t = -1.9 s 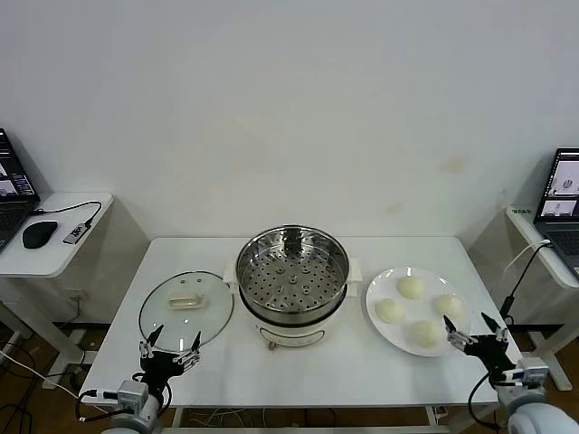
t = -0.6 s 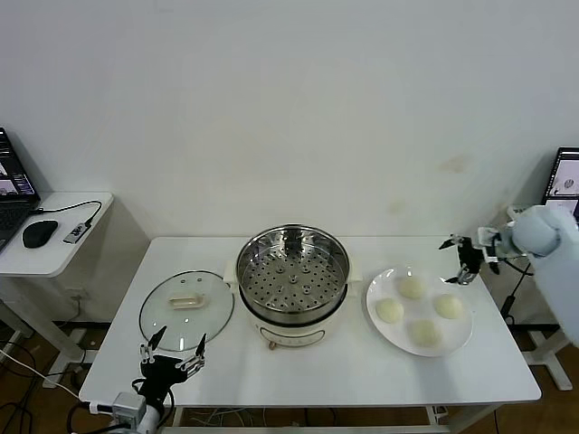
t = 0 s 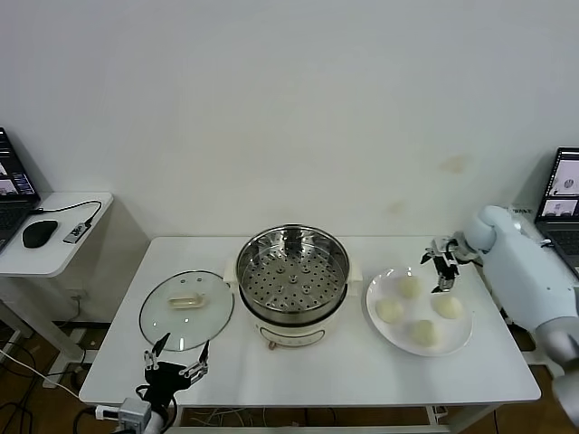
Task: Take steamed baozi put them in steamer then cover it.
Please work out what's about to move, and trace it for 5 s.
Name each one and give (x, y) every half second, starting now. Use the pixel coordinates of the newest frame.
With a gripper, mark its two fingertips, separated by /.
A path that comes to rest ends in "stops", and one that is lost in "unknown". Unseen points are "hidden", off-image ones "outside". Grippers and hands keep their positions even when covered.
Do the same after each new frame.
white steamed baozi: (411, 288) (411, 288) (411, 288) (412, 284) (410, 271) (390, 227) (329, 208) (300, 226) (295, 239) (291, 247) (290, 251)
robot's left gripper: (171, 334)/(209, 342) (174, 336)/(212, 344) (174, 338)/(212, 346) (175, 339)/(213, 347) (173, 337)/(211, 345) (166, 335)/(205, 342) (160, 337)/(200, 343) stops
robot's right gripper: (423, 268)/(432, 296) (413, 274)/(421, 301) (412, 277)/(420, 303) (413, 279)/(418, 299) (419, 262)/(423, 282) (380, 211)/(387, 232) (315, 205)/(332, 224) (291, 225)/(314, 237) (284, 239)/(307, 247) (283, 247)/(305, 255) (282, 252)/(304, 259)

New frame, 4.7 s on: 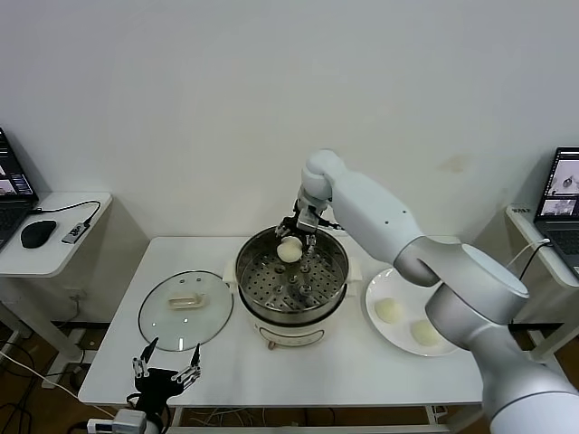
robot's left gripper: (159, 340)/(200, 345) (160, 339)/(201, 345) (160, 338)/(201, 344) (156, 338)/(198, 344) (159, 339)/(200, 345) (159, 346)/(200, 352) (156, 352)/(197, 358) (158, 354)/(198, 360) (162, 357)/(201, 363) stops
robot's right gripper: (281, 248)/(304, 256) (280, 251)/(306, 260) (286, 226)/(314, 242) (346, 184)/(363, 214) (401, 227)/(406, 258) (400, 274)/(405, 303) (394, 288)/(399, 317) (392, 295)/(399, 323) (389, 298)/(395, 326) (389, 302)/(394, 324) (397, 296)/(400, 314)

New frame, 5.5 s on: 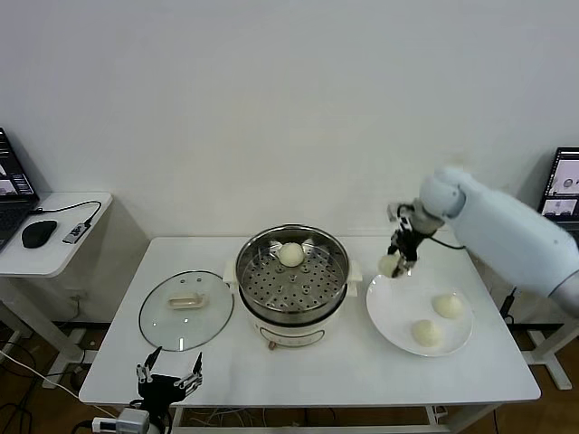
white steamed baozi: (391, 266) (342, 248) (301, 247) (272, 274) (267, 281) stops
robot's left gripper: (163, 348)/(202, 354) (157, 339)/(198, 346) (154, 337)/(195, 343) (154, 334)/(196, 340) (157, 336)/(199, 342) (159, 337)/(200, 343) (159, 341)/(200, 347) (162, 349)/(203, 355) (165, 354)/(205, 360) (166, 359)/(205, 364) (167, 361)/(206, 366)
robot's right gripper: (389, 253)/(393, 272) (342, 227)/(347, 246) (295, 245)/(299, 264) (271, 271)/(274, 289) (267, 276)/(269, 294) (266, 271)/(268, 293) (280, 252)/(283, 280) (350, 228)/(357, 258) (424, 263)/(432, 294) (433, 299)/(443, 330) (426, 315)/(436, 344)

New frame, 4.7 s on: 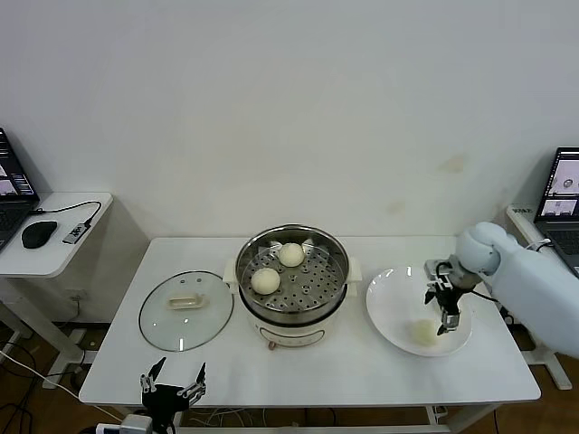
white steamed baozi: (425, 333) (425, 333) (425, 333) (424, 331) (425, 319) (405, 275) (356, 235) (312, 243) (300, 263) (294, 283) (290, 297)
robot's left gripper: (166, 359)/(205, 364) (170, 362)/(208, 367) (171, 363)/(209, 368) (171, 362)/(209, 367) (174, 361)/(211, 365) (166, 353)/(205, 358) (151, 350)/(191, 353) (151, 348)/(192, 351) (148, 344)/(190, 347) stops
robot's right gripper: (429, 308)/(439, 339) (426, 317)/(436, 346) (424, 320)/(434, 350) (424, 323)/(432, 346) (428, 317)/(433, 336) (403, 265)/(411, 284) (347, 225)/(362, 242) (298, 243)/(320, 252) (286, 279)/(309, 281) (284, 296)/(307, 296) (279, 305)/(302, 304)

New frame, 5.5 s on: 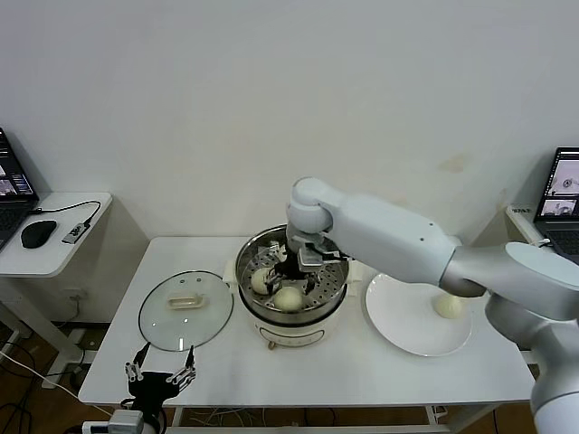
white steamed baozi: (448, 306) (448, 306) (448, 306) (448, 306) (448, 306) (448, 306) (447, 303) (446, 298) (444, 294) (396, 245) (354, 232)
robot's left gripper: (151, 344)/(193, 347) (160, 343)/(201, 348) (164, 346)/(204, 351) (165, 352)/(205, 357) (166, 357)/(205, 362) (167, 359)/(206, 364) (167, 358)/(206, 363) (167, 358)/(205, 363) (165, 353)/(204, 358) (159, 339)/(199, 345) (157, 330)/(197, 335)
robot's right gripper: (273, 297)/(308, 298) (312, 241)/(343, 260) (403, 234)/(418, 264) (438, 266)/(449, 295) (444, 285)/(455, 313) (447, 293)/(459, 321) (447, 295)/(458, 323) (446, 297)/(455, 319) (443, 288)/(449, 306) (398, 239)/(403, 259) (355, 227)/(361, 247)

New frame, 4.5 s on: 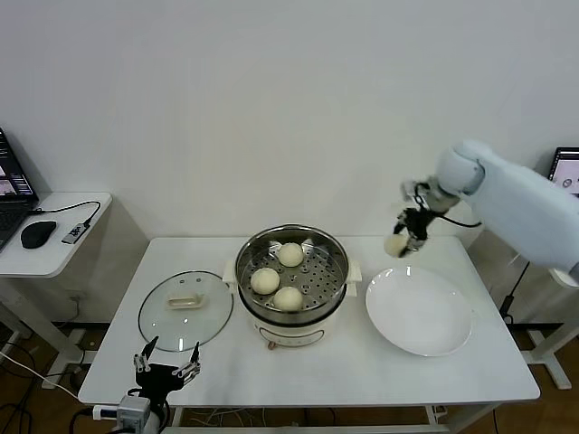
white steamed baozi: (396, 245) (354, 232) (334, 248) (318, 261) (319, 265) (320, 269) stops
robot's left gripper: (159, 339)/(199, 345) (157, 330)/(197, 335) (158, 327)/(199, 332) (160, 328)/(200, 333) (161, 329)/(201, 334) (159, 330)/(199, 334) (158, 328)/(198, 330) (156, 321)/(196, 325) (151, 307)/(189, 319) (156, 292)/(177, 310) (168, 287)/(182, 306)
robot's right gripper: (398, 239)/(403, 259) (355, 227)/(361, 247) (329, 240)/(334, 259) (320, 258)/(325, 275) (321, 260)/(327, 284) (328, 231)/(333, 260) (345, 185)/(334, 216) (398, 191)/(371, 214) (444, 261)/(411, 269) (464, 301)/(430, 304) (466, 311)/(431, 314)

